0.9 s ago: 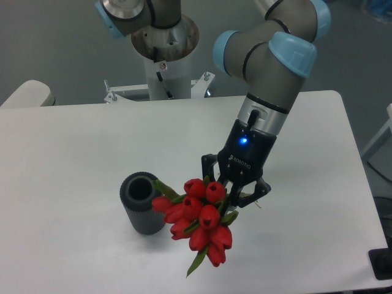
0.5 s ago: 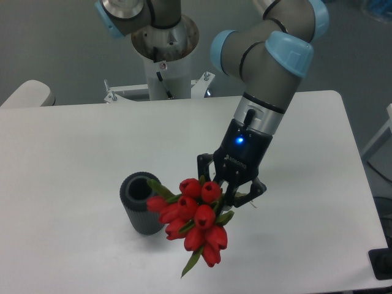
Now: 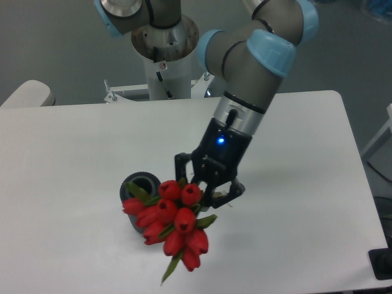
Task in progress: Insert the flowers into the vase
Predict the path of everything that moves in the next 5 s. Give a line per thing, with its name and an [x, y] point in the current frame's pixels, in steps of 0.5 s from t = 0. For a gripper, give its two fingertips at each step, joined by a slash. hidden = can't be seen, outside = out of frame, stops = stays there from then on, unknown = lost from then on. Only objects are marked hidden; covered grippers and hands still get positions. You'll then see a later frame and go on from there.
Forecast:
red tulip bouquet: [173, 220] [150, 213] [127, 188] [101, 161] [92, 154] [88, 156] [88, 160] [95, 171] [104, 178] [130, 184] [137, 186]
gripper: [191, 218]/[183, 214] [167, 215]/[159, 210] [140, 200]/[134, 195] [113, 180]/[108, 175] [105, 175]/[101, 169] [102, 175]/[98, 170] [103, 180]/[99, 175] [110, 187]/[107, 183] [116, 192]/[113, 187] [134, 203]/[120, 183] [149, 205]/[126, 173]

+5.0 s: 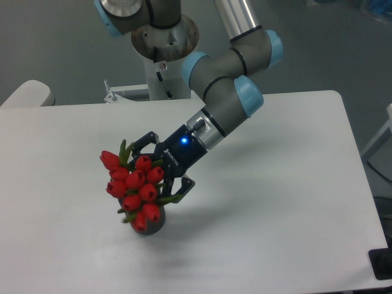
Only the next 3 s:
red tulip bouquet: [137, 186] [142, 186] [145, 185] stops
gripper: [149, 205]/[126, 173] [153, 199]/[130, 169] [170, 198]/[145, 170] [218, 195]/[187, 170] [299, 190]/[264, 172] [347, 195]/[309, 174] [357, 192]/[323, 167]

